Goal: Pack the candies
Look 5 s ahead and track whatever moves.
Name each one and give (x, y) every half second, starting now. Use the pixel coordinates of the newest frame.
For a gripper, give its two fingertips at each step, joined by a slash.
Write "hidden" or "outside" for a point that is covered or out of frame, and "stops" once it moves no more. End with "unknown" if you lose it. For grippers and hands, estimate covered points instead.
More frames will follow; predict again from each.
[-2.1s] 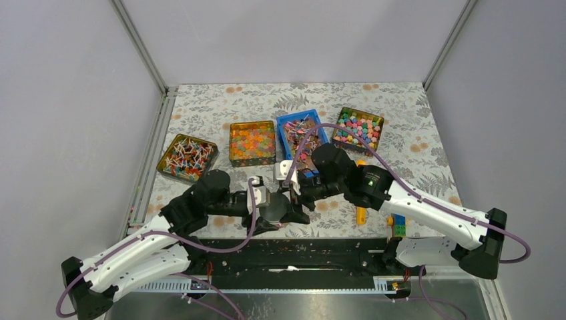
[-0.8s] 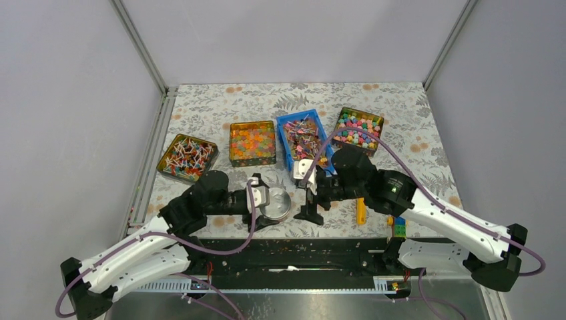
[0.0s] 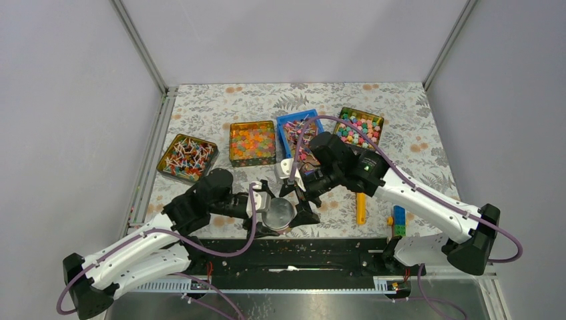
clear jar with silver lid: (279, 216) (279, 216) (279, 210) (280, 206) (281, 205) (282, 211) (283, 211) (284, 211) (283, 211) (282, 207) (282, 202)
robot's left gripper: (283, 207)/(280, 233) (282, 208)/(280, 233) (279, 202)/(281, 226) (276, 195)/(282, 217) (281, 195)/(284, 220) (286, 205)/(284, 230) (287, 205)/(285, 230) (287, 204)/(285, 229) (286, 205)/(285, 229) (280, 197)/(285, 219) (277, 191)/(284, 209)
robot's right gripper: (289, 225)/(280, 196) (285, 225)/(279, 200) (282, 220)/(284, 196) (278, 214)/(285, 189) (294, 215)/(295, 184) (289, 220)/(280, 189) (289, 222)/(279, 193) (288, 219)/(281, 194) (285, 220)/(281, 195) (278, 211)/(283, 187) (278, 201)/(287, 179)

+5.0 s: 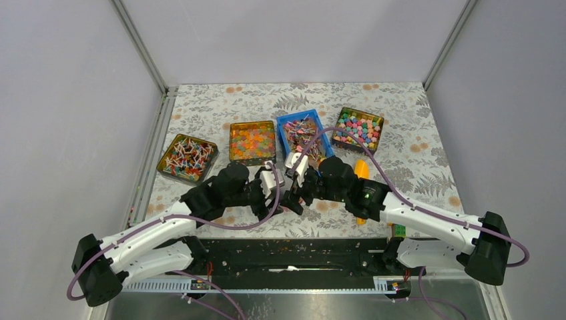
clear jar with silver lid: (282, 202) (290, 206) (295, 206) (298, 204) stops
robot's left gripper: (277, 191)/(284, 209) (274, 173)/(285, 201) (271, 173)/(283, 201) (271, 173)/(284, 199) (275, 172)/(289, 197) (263, 175)/(277, 188) (239, 167)/(249, 172) (233, 172)/(243, 172) (225, 166)/(242, 166) (215, 162)/(236, 162) (200, 159)/(224, 159)
robot's right gripper: (278, 201)/(287, 178) (292, 216)/(301, 195) (294, 212)/(305, 193) (293, 211)/(307, 189) (292, 208)/(305, 186) (299, 194)/(315, 175) (318, 180)/(336, 167) (326, 177)/(344, 167) (332, 176)/(352, 168) (343, 176)/(364, 170) (359, 172)/(383, 170)

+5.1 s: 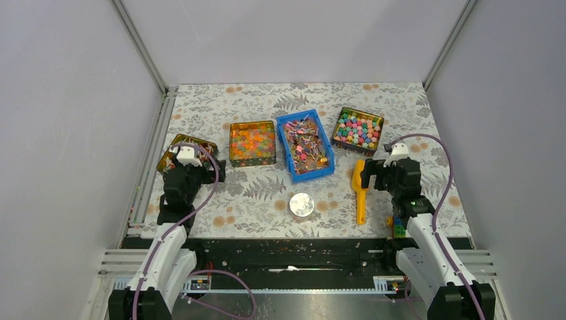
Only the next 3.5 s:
robot's right gripper: (361, 173)/(386, 171) (371, 170)/(395, 171) (371, 166)/(395, 166) (367, 158)/(390, 156) (361, 160)/(383, 158) (362, 155)/(385, 153) stops

